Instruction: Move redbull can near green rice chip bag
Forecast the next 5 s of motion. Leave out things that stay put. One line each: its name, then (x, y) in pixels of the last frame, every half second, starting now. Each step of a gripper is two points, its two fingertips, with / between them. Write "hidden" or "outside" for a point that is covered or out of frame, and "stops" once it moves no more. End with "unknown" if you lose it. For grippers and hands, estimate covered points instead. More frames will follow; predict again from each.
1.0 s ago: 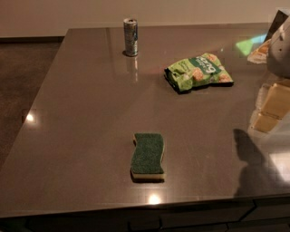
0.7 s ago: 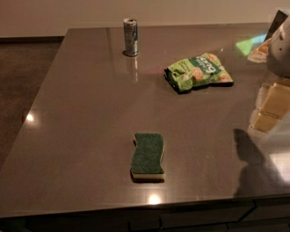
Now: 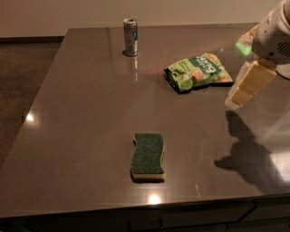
robot gripper: (230, 106)/(239, 41) (206, 83)/(227, 30) (186, 68)/(216, 24) (173, 58)/(208, 20) (162, 51)/(195, 18) (151, 47)/(182, 18) (139, 46)/(171, 20) (129, 45)/(161, 21) (125, 44)/(157, 22) (118, 42)/(150, 22) (115, 40)/(145, 22)

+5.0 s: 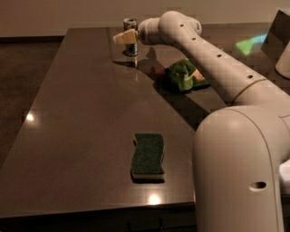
redbull can: (131, 38) (130, 37) (131, 37) (134, 35) (138, 35) (146, 38) (152, 43) (157, 46) (161, 49) (163, 51) (164, 53)
robot gripper: (115, 40)/(145, 22) (120, 33)/(137, 24) (122, 30)/(135, 25) (125, 28)/(137, 23) (130, 27)/(142, 23) (137, 30)/(150, 25) (142, 35)/(156, 30) (147, 39)/(161, 33) (151, 42)/(164, 36) (152, 44)/(168, 37) (152, 46)/(172, 36)

